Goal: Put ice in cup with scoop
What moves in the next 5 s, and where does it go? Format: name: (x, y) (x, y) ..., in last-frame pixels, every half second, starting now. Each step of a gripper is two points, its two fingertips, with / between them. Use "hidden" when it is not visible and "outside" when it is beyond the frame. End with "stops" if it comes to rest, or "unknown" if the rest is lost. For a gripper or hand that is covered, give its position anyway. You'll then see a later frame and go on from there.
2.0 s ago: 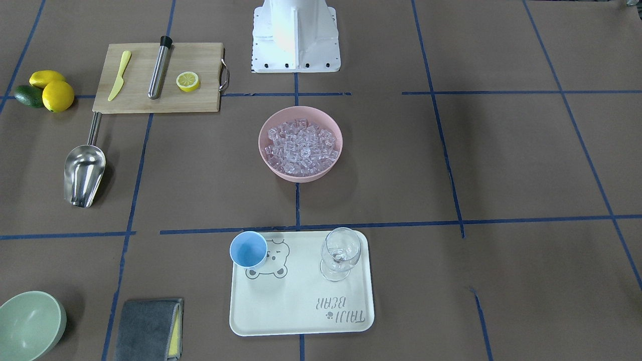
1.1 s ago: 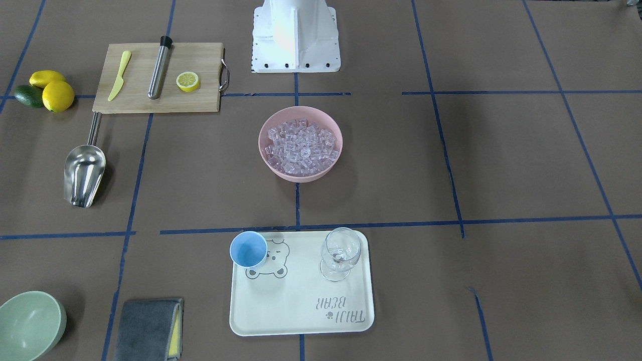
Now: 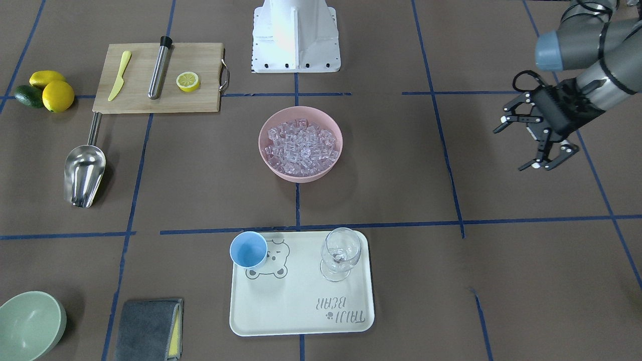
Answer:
metal scoop: (85, 168) (85, 168) (85, 168) (85, 168) (85, 168) (83, 168) (79, 167) (76, 167) (80, 168) (89, 169) (107, 167)
robot's left gripper: (518, 168)/(494, 135) (434, 154)/(429, 119) (394, 140)/(395, 106) (388, 141)/(390, 107) (386, 141)/(389, 108) (386, 141)/(388, 107) (387, 141)/(389, 107) (388, 142)/(390, 109) (387, 146)/(389, 112) (389, 151)/(389, 118) (389, 151)/(389, 118)
robot's right gripper: outside outside (47, 148)/(7, 150) (102, 137)/(67, 136) (104, 133)/(69, 129) (112, 131)/(80, 128) (108, 133)/(94, 131) (99, 130)/(91, 130) (96, 128)/(87, 128) (104, 135)/(95, 137) (116, 139)/(105, 142)

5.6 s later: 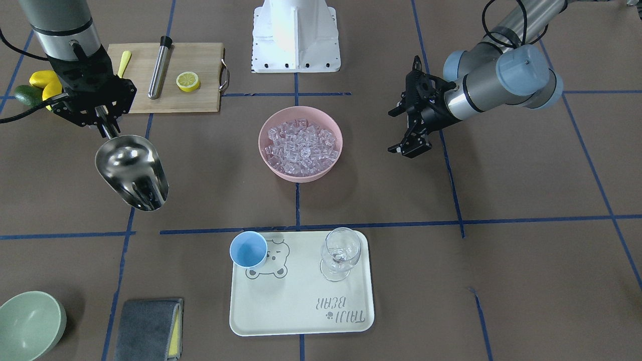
metal scoop: (128, 165) (170, 135) (190, 125) (208, 118) (226, 111) (234, 114) (238, 119) (242, 121) (243, 117) (244, 112) (247, 114)
robot's left gripper: (389, 152)/(389, 119) (383, 150)/(384, 118) (363, 156)/(361, 124) (348, 164)/(345, 133) (343, 164)/(340, 134) (339, 163)/(335, 133) stops
robot's right gripper: (116, 130)/(106, 134) (131, 108)/(124, 113) (156, 93)/(151, 99) (165, 89)/(160, 96) (173, 89)/(169, 96) (177, 95)/(173, 102) (182, 100)/(179, 107) (194, 97)/(191, 105) (196, 92)/(194, 100) (196, 86)/(195, 93) (204, 89)/(203, 97)

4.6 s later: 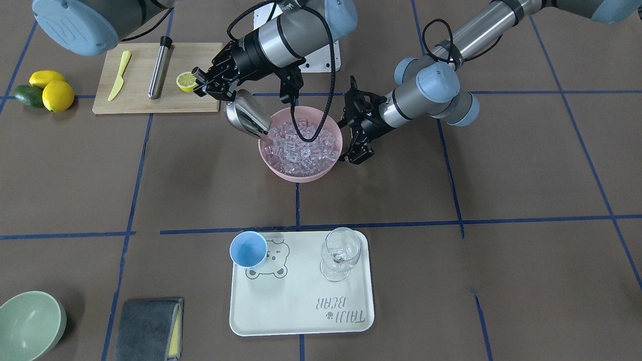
metal scoop: (244, 111) (248, 114) (253, 118) (257, 120) (261, 123) (260, 131) (257, 133) (258, 133) (262, 132) (274, 134) (282, 139)
robot's right gripper: (198, 85)/(196, 93) (206, 92)/(205, 99) (210, 95)/(209, 103) (213, 95)/(212, 103) (218, 104)/(217, 111) (215, 117)/(214, 124) (209, 126)/(208, 132) (214, 125)/(213, 132) (214, 121)/(213, 128) (229, 125)/(228, 131) (241, 134)/(240, 140)

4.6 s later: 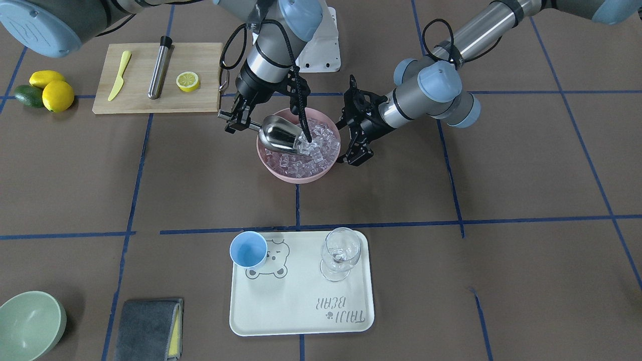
metal scoop: (277, 134) (283, 140) (289, 145) (289, 144) (287, 141) (287, 135) (252, 157) (216, 178) (203, 189) (196, 195) (194, 201)
portion of clear ice cubes: (306, 146) (308, 149) (310, 151) (309, 148) (306, 144) (305, 138) (268, 163) (230, 187) (214, 198) (205, 205) (201, 211)
robot's left gripper: (336, 163)/(332, 133) (338, 165)/(335, 135) (340, 167)/(336, 137) (342, 169)/(338, 138) (345, 171)/(340, 140) (376, 182)/(369, 150) (435, 200)/(420, 167) (516, 210)/(489, 180) (628, 198)/(583, 171) outside/(639, 156) outside
robot's right gripper: (232, 126)/(231, 133) (243, 137)/(242, 143) (243, 146)/(242, 152) (244, 147)/(242, 155) (238, 141)/(236, 149) (229, 139)/(227, 147) (199, 151)/(194, 160) (181, 160)/(174, 168) (142, 170)/(134, 177) (141, 164)/(132, 170) (161, 164)/(152, 170)

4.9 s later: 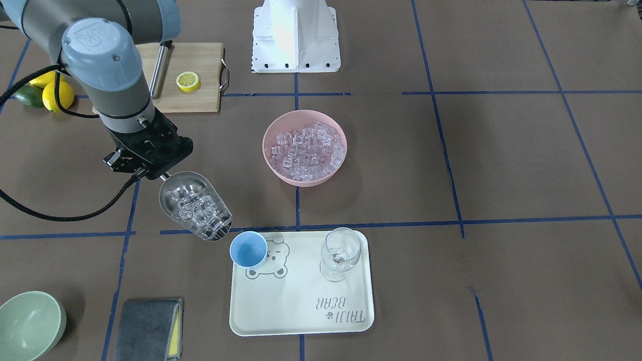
metal scoop: (192, 201) (201, 204) (211, 208) (214, 208) (212, 205) (210, 202) (151, 202) (91, 202) (49, 198) (31, 189) (70, 176)
portion of clear ice cubes: (199, 210) (209, 214) (219, 219) (229, 228) (239, 240) (250, 252) stops
robot's right gripper: (156, 163)/(147, 169) (172, 164)/(164, 169) (181, 160)/(173, 166) (181, 152)/(171, 158) (179, 146)/(169, 151) (169, 142)/(160, 147) (114, 137)/(102, 142) (67, 144)/(54, 146) (45, 140)/(32, 141) (58, 145)/(47, 145) (105, 133)/(96, 132)

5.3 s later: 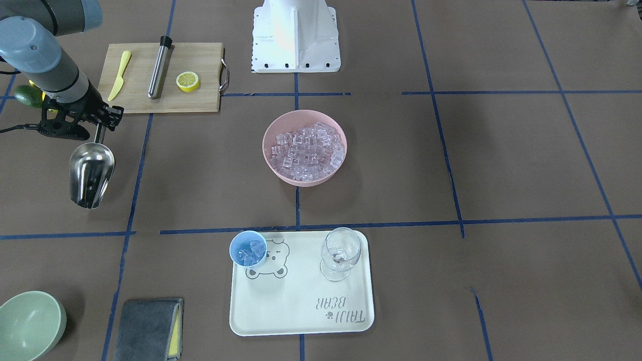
robot's right gripper: (112, 128)/(104, 127) (115, 124)/(107, 123) (116, 125)/(107, 124) (128, 124)/(93, 120) (90, 138)/(48, 136) (26, 144)/outside outside outside outside outside outside

